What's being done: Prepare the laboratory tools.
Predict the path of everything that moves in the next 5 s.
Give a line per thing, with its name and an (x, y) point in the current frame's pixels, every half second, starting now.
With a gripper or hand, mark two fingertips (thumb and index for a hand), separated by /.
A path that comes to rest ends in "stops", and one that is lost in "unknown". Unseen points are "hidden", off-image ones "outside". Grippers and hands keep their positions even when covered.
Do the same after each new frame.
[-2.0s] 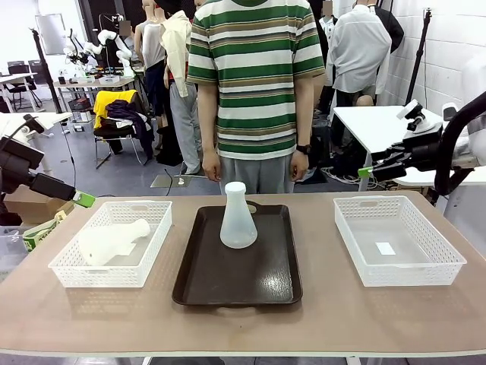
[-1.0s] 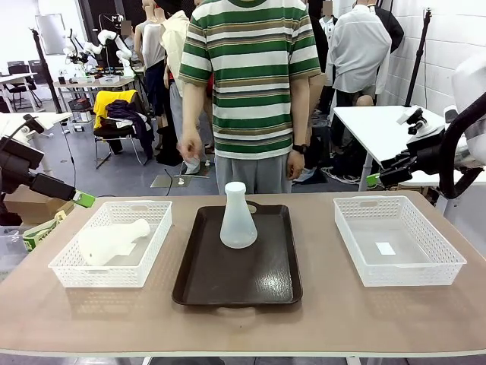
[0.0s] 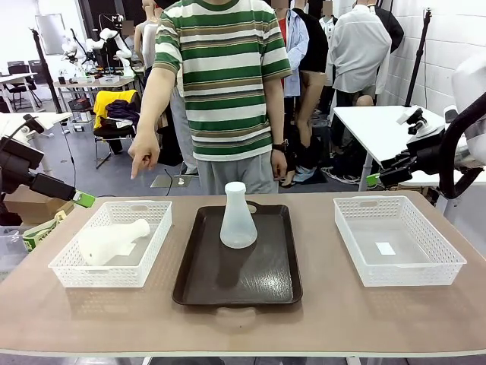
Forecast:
hand on the left: (150, 168)/(132, 179) (152, 169)/(135, 181) (161, 163)/(143, 174) (165, 161)/(147, 170) (165, 161)/(147, 170) (165, 161)/(149, 168) (187, 168)/(177, 170) (212, 175)/(208, 178) (215, 175)/(211, 179) stops
hand on the right: (273, 175)/(276, 179) (276, 173)/(279, 178) (286, 173)/(289, 179) (292, 175)/(294, 181) (290, 175)/(292, 180) (291, 175)/(293, 180) (290, 175)/(291, 181) stops
robot's left gripper: (91, 203)/(80, 198) (91, 203)/(80, 198) (95, 202)/(83, 196) (123, 195)/(109, 179) (132, 211)/(121, 195) (137, 230)/(126, 217) (144, 235)/(134, 221) (146, 239)/(136, 225) (146, 241)/(137, 228) (146, 240)/(140, 232) (146, 240)/(140, 232)

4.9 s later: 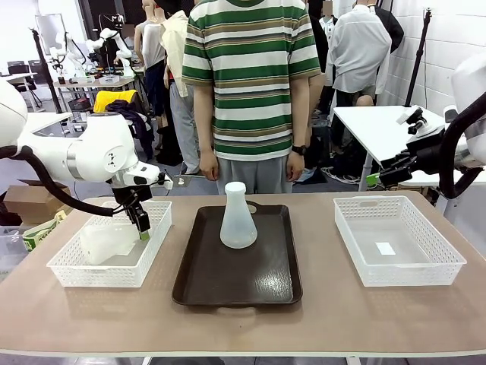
translucent conical flask with white cap: (112, 240) (112, 240) (112, 240) (112, 240) (112, 240) (112, 240) (112, 240) (111, 239) (104, 229) (102, 206) (142, 199)
hand on the left: (216, 176)/(213, 180) (217, 177)/(213, 181) (217, 177)/(213, 181) (217, 177)/(213, 181) (209, 177)/(205, 180) (202, 177)/(198, 181) (197, 178)/(192, 182) (204, 176)/(199, 180) (213, 174)/(209, 177) stops
hand on the right: (288, 176)/(289, 182) (287, 176)/(289, 182) (287, 176)/(289, 182) (273, 143)/(278, 151) (261, 151)/(272, 165) (257, 155)/(269, 170) (255, 154)/(267, 169) (257, 153)/(267, 168) (261, 151)/(268, 166) (262, 151)/(269, 165) (265, 151)/(271, 165)
robot's left gripper: (146, 240)/(140, 232) (147, 240)/(141, 232) (147, 240)/(141, 232) (147, 240)/(141, 232) (147, 240)/(141, 232) (147, 240)/(141, 232) (147, 240)/(141, 232) (147, 240)/(141, 232) (139, 222)/(133, 213) (141, 199)/(137, 188) (175, 193)/(183, 177)

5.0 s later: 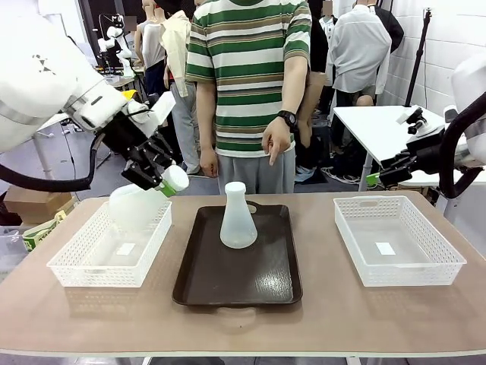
translucent conical flask with white cap: (142, 199) (172, 220) (205, 226) (224, 240) (227, 249) (229, 250) (229, 248) (223, 253) (219, 258) stops
hand on the right: (265, 151)/(271, 165) (274, 156)/(272, 161) (286, 165)/(285, 171) (292, 172)/(293, 177) stops
robot's left gripper: (175, 193)/(183, 177) (169, 206)/(189, 186) (208, 207)/(222, 192) (234, 217)/(243, 202) (233, 230)/(238, 216) (236, 227)/(239, 214) (237, 226)/(240, 213) (230, 231)/(236, 213) (220, 236)/(230, 219) (211, 246)/(225, 229) (210, 246)/(223, 230)

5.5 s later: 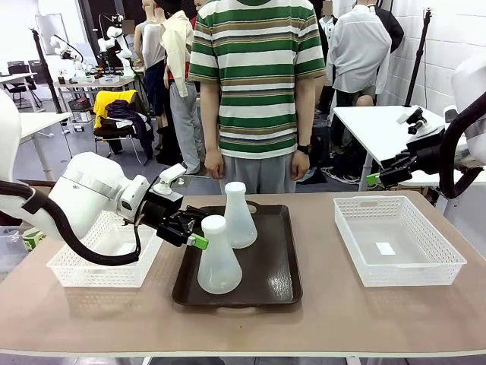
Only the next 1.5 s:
hand on the left: (222, 175)/(219, 179) (216, 176)/(212, 180) (210, 178)/(207, 182) (200, 180)/(195, 185)
hand on the right: (293, 175)/(294, 180) (287, 175)/(289, 180) (282, 176)/(284, 180) (272, 177)/(274, 182)

